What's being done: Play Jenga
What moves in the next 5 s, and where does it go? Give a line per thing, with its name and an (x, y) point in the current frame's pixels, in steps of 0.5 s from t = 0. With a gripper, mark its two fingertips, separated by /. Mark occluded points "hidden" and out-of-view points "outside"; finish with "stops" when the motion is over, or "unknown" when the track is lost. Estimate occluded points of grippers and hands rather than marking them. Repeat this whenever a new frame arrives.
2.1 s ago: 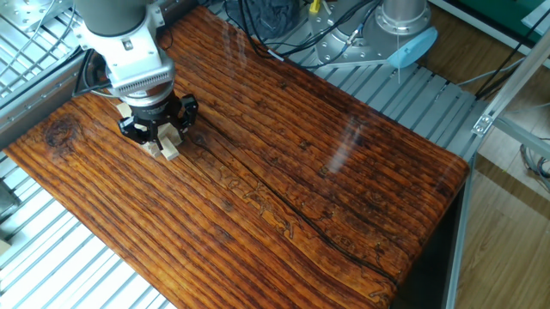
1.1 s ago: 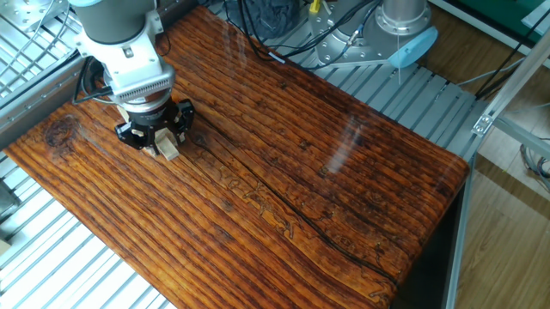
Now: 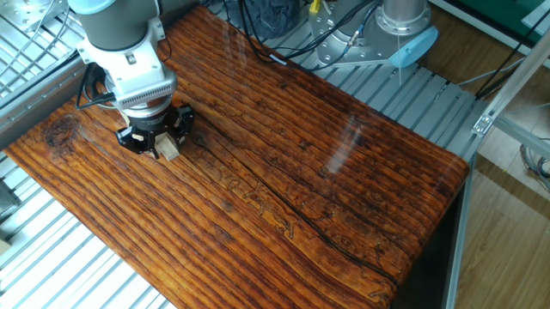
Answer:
gripper: (177, 147)/(156, 155) (172, 144)/(152, 153) (174, 147)/(154, 156) (172, 154)/(151, 163) (171, 156)/(150, 165) (172, 156)/(151, 165) (172, 156)/(151, 165) (173, 156)/(152, 165) (174, 152)/(154, 162) (179, 148)/(159, 159) (180, 146)/(161, 157)

